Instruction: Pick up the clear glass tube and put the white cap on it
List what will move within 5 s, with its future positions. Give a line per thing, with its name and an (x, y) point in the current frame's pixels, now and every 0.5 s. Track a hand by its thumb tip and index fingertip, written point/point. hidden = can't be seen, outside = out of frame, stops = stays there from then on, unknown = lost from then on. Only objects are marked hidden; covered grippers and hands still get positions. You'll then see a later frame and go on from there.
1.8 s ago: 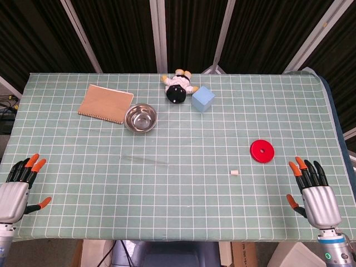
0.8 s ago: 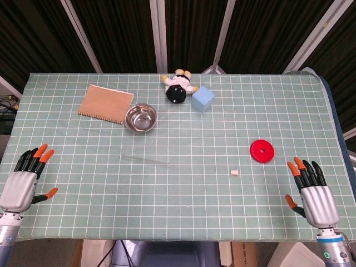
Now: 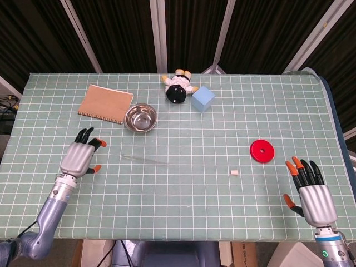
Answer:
clear glass tube: (145, 160) (145, 160) (145, 160) (145, 160) (145, 161) (145, 161) (145, 161) (142, 158) (131, 156) (112, 157) (97, 162)
left robot hand: (101, 166)/(106, 145) (120, 165)/(125, 150) (129, 166)/(134, 152) (135, 166)/(140, 154) (137, 166)/(141, 156) (137, 165)/(141, 157) (137, 165)/(141, 157) (139, 163)/(141, 155) (127, 160)/(128, 152) (105, 162)/(106, 154) (92, 167)/(92, 159)
right robot hand: (285, 195)/(286, 162) (284, 195)/(286, 162) (283, 195)/(286, 162) (283, 195)/(286, 161) (283, 195)/(286, 161) (283, 195)/(286, 161) (283, 195)/(287, 161) (283, 195)/(287, 162) (281, 196)/(283, 162) (271, 192)/(270, 165) (253, 186)/(248, 169)

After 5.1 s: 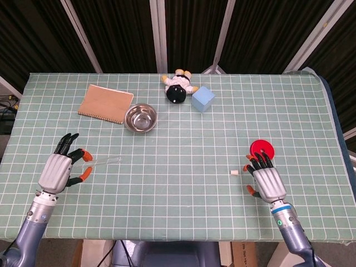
clear glass tube: (96, 162) (95, 160) (93, 159) (92, 157) (92, 157) (92, 157) (95, 156) (117, 152) (140, 148) (147, 145) (155, 149)
small white cap: (234, 172) (234, 172) (234, 172) (234, 172) (234, 172) (234, 172) (234, 171) (231, 161) (219, 150) (207, 141) (206, 140)
left robot hand: (91, 167)/(91, 160) (90, 165)/(90, 157) (89, 164)/(89, 156) (87, 163)/(87, 155) (87, 162)/(87, 154) (87, 162)/(87, 154) (91, 161)/(91, 154) (112, 157)/(112, 149) (133, 154)/(134, 146) (141, 151)/(142, 144) (150, 155)/(151, 148)
right robot hand: (248, 186)/(244, 170) (243, 181)/(240, 167) (239, 180)/(236, 168) (236, 178)/(235, 169) (236, 177)/(236, 169) (236, 176)/(235, 169) (236, 174)/(236, 167) (233, 164)/(232, 157) (222, 154)/(220, 146) (211, 145)/(206, 137) (210, 144)/(203, 135)

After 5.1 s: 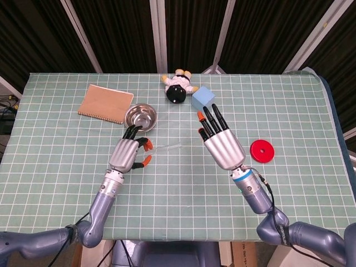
clear glass tube: (156, 150) (160, 151) (163, 151) (165, 152) (169, 153) (171, 154) (171, 154) (171, 154) (171, 154) (172, 154) (174, 155)
small white cap: (206, 140) (207, 142) (204, 144) (202, 146) (202, 146) (203, 146) (204, 145) (203, 145) (201, 146) stops
left robot hand: (151, 156)/(152, 149) (154, 157)/(155, 150) (156, 157)/(157, 150) (159, 158)/(160, 151) (162, 160)/(163, 153) (165, 160)/(166, 153) (165, 160)/(165, 153) (165, 160)/(165, 152) (165, 160)/(165, 152) (166, 161)/(166, 153) (168, 161)/(168, 154)
right robot hand: (210, 144)/(202, 135) (211, 146)/(203, 137) (208, 148)/(199, 139) (206, 149)/(197, 141) (206, 150)/(197, 141) (207, 150)/(199, 141) (208, 149)/(200, 140) (207, 149)/(199, 141) (205, 150)/(198, 141) stops

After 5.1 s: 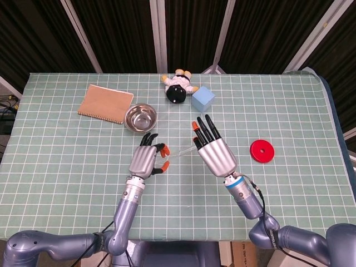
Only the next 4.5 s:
clear glass tube: (175, 155) (175, 154) (175, 154) (176, 154) (175, 154) (171, 154) (167, 161) (160, 170) (156, 171) (156, 170)
small white cap: (200, 147) (201, 145) (201, 146) (200, 146) (199, 146) (196, 146) (191, 157) (183, 172) (180, 178) (180, 178)
left robot hand: (169, 161)/(169, 154) (169, 160)/(169, 153) (169, 160)/(169, 153) (170, 160)/(170, 153) (170, 159)/(169, 152) (166, 159)/(166, 152) (159, 165)/(160, 158) (149, 172)/(152, 165) (137, 173)/(142, 154) (125, 174)/(131, 143)
right robot hand: (204, 151)/(196, 142) (205, 149)/(198, 141) (205, 150)/(198, 142) (204, 150)/(197, 142) (205, 151)/(195, 137) (211, 153)/(195, 126) (223, 153)/(207, 122) (231, 154)/(214, 121) (242, 159)/(231, 126) (251, 163)/(248, 131)

